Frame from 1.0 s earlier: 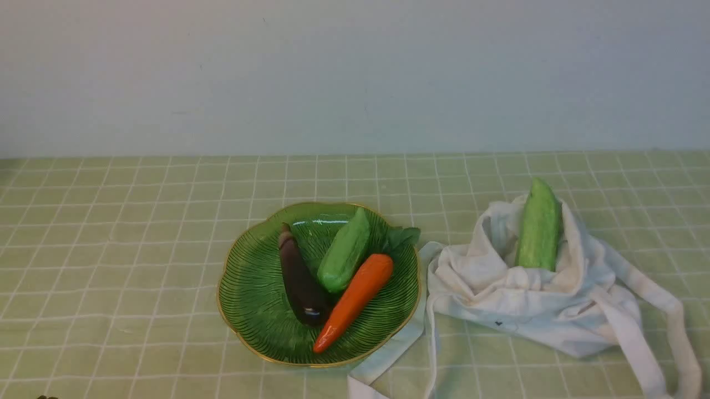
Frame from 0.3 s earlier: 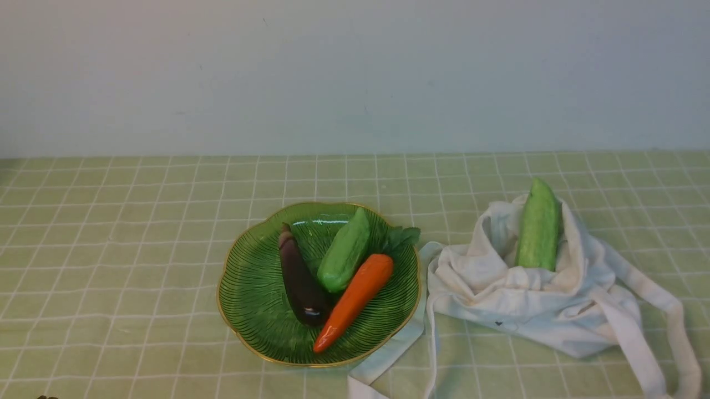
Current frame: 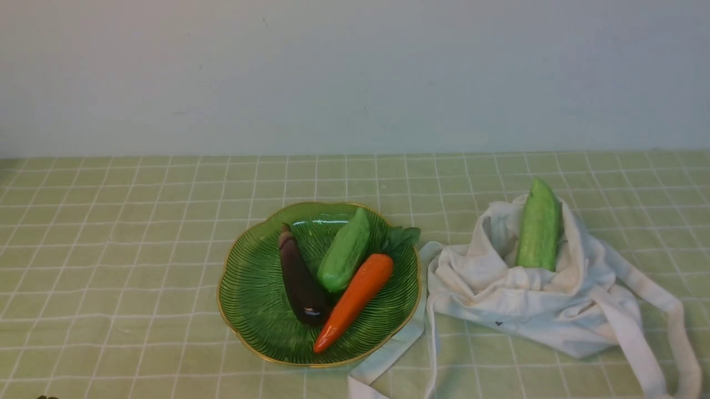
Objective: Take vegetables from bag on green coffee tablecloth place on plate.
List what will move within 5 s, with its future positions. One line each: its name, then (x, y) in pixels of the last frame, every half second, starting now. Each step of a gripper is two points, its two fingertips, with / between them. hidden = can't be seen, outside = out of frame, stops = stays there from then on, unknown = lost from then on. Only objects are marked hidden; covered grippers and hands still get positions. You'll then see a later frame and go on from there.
light green gourd: (539, 232) (539, 232) (539, 232) (539, 232) (539, 232) (539, 232) (538, 231) (553, 188) (475, 151) (331, 251) (277, 292)
robot's right gripper: outside outside outside outside (585, 168)/(591, 168) (527, 217)/(563, 214) (519, 229)/(557, 226) (525, 223)/(556, 221) (479, 117)/(512, 113) (294, 275)/(322, 256) (252, 289)/(283, 268)

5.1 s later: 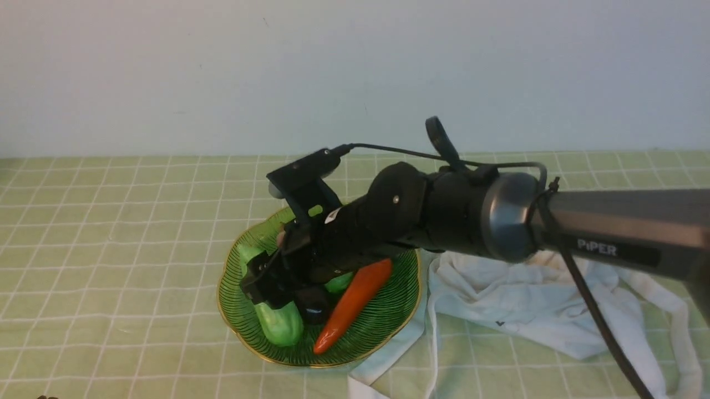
robot's right gripper: (245, 288)/(281, 264) (312, 195)/(326, 187) outside outside outside outside outside outside outside stops

